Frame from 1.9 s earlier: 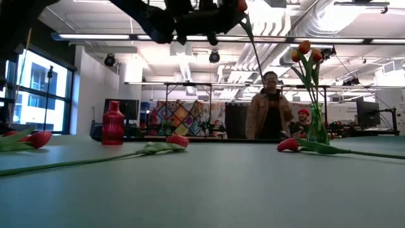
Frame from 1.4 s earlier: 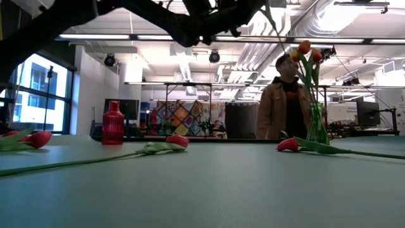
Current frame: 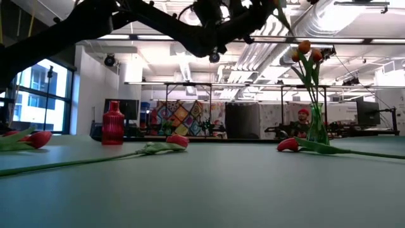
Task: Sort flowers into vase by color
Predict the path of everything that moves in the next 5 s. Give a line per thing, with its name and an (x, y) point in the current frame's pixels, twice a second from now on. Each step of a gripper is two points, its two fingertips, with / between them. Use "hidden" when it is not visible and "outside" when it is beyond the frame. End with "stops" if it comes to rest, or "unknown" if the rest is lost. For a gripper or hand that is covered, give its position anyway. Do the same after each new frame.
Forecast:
orange tulip: (288, 26) (297, 16) (302, 17) (307, 20) (311, 24) (311, 37) (310, 57) (309, 76) stops
robot's left gripper: (276, 4)/(276, 4) outside outside outside (276, 18)/(277, 13) (276, 23)/(277, 19) (275, 25)/(276, 20) (275, 24)/(276, 20) (268, 39)/(270, 36) (238, 64)/(240, 61) (209, 70)/(213, 68)
robot's right gripper: (309, 2)/(312, 4) outside (282, 0)/(284, 5) outside (304, 9)/(304, 9) (307, 29)/(307, 29) (305, 46)/(307, 47) (305, 59)/(311, 61) (309, 10)/(314, 15) (297, 14)/(300, 21) (289, 15)/(292, 22)

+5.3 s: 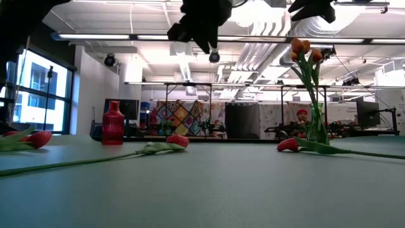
red tulip: (120, 156) (120, 156) (120, 156) (120, 156) (119, 156) (117, 157) (118, 157) (121, 153) (163, 108) (154, 58) (131, 46)
robot's left gripper: (205, 54)/(210, 50) (176, 17)/(181, 13) (176, 92)/(182, 88) (167, 126)/(173, 123) (171, 148)/(177, 145) (167, 147)/(173, 144) (163, 142)/(168, 139) (165, 153)/(168, 152) (184, 105)/(185, 105) (158, 42)/(158, 42) (133, 25)/(133, 25)
robot's right gripper: (289, 13)/(291, 21) (287, 18)/(289, 25) (289, 20)/(291, 27) (286, 23)/(289, 30) (284, 26)/(287, 33) (283, 25)/(287, 33) (283, 25)/(286, 32) (283, 24)/(286, 32) (283, 26)/(287, 33) (279, 24)/(283, 31) (277, 24)/(281, 31)

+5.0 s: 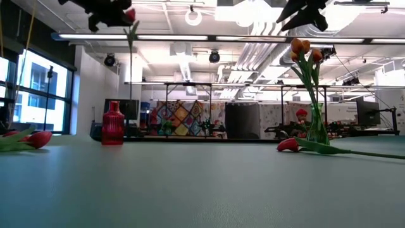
red tulip: (131, 46) (119, 36) (115, 41) (118, 45) (120, 59) (121, 67) (121, 76) (120, 77) stops
red tulip: (328, 149) (328, 149) (328, 149) (328, 149) (328, 149) (328, 149) (328, 149) (326, 149) (325, 149) (268, 97) (209, 42)
robot's left gripper: (133, 25)/(133, 25) (120, 13)/(120, 13) (118, 19)/(118, 19) (122, 22)/(122, 22) (123, 44)/(125, 43) (119, 53)/(126, 49) (115, 62)/(124, 58) (118, 51)/(125, 45) (117, 40)/(124, 33) (120, 20)/(126, 10) (150, 9)/outside
robot's right gripper: (277, 24)/(281, 31) (269, 31)/(274, 38) (262, 26)/(266, 33) (262, 26)/(266, 33) (256, 31)/(259, 38) (251, 76)/(256, 82) (291, 119)/(296, 121) (298, 146)/(304, 147) (299, 149)/(300, 149) (232, 89)/(232, 89) (196, 9)/(196, 9)

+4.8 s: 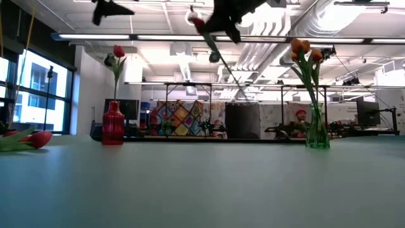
red tulip: (215, 49) (201, 30) (195, 22) (195, 24) (177, 23) (139, 27) (123, 35) (120, 42) (118, 68) (117, 74) (117, 74)
robot's left gripper: (135, 14)/(139, 3) (172, 8)/outside (195, 6)/outside (200, 5)/(201, 0) (185, 4)/(185, 4) (141, 17)/(141, 17) (125, 40)/(125, 40) (122, 47)/(122, 47) (117, 61)/(123, 59) (118, 53)/(125, 50) (97, 68)/(104, 64)
robot's right gripper: (203, 36)/(203, 36) outside outside outside outside outside outside outside outside outside/(220, 2) outside/(223, 7)

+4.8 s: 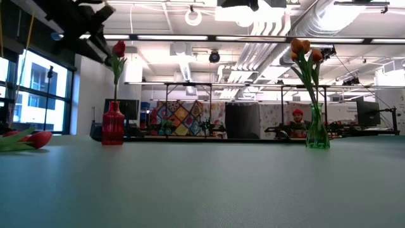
red tulip: (23, 142) (23, 142) (23, 142) (23, 142) (26, 143) (30, 140) (44, 117) (74, 77) (104, 38) (110, 35) (112, 48)
robot's left gripper: (105, 62)/(112, 57) (68, 83)/(78, 78) (40, 110)/(60, 104) (12, 122)/(33, 121) (13, 144)/(26, 146) (20, 148)/(25, 149) (67, 116)/(68, 115) (109, 61)/(109, 60) (109, 20)/(110, 20) (110, 16)/(110, 16) (116, 32)/(116, 32)
robot's right gripper: outside/(222, 6) (221, 0)/(224, 10) (225, 5)/(228, 14) (228, 11)/(231, 20) (224, 20)/(227, 29) (226, 15)/(229, 24) (226, 17)/(229, 26) (226, 15)/(229, 24) (229, 21)/(233, 29) (229, 40)/(234, 48) (229, 41)/(233, 49)

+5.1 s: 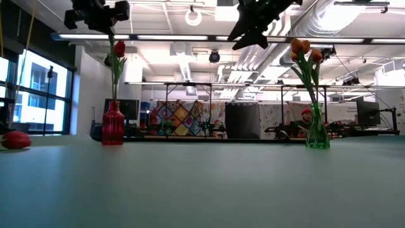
red tulip: (112, 49) (112, 61) (111, 73) (110, 72) stops
robot's left gripper: (115, 34)/(115, 34) (108, 52)/(108, 52) (109, 66)/(117, 65) (103, 58)/(113, 57) (104, 57)/(113, 55) (107, 52)/(115, 50) (101, 41)/(109, 38) (73, 50)/(81, 47) (66, 84)/(77, 80) (18, 103)/(31, 102) (8, 106)/(21, 107)
robot's right gripper: (229, 41)/(233, 49) (227, 40)/(231, 47) (228, 42)/(233, 49) (228, 42)/(233, 49) (228, 41)/(232, 48) (232, 45)/(236, 52) (230, 41)/(235, 50) (234, 36)/(238, 44) (245, 31)/(248, 40) (230, 36)/(231, 50) (222, 37)/(226, 52)

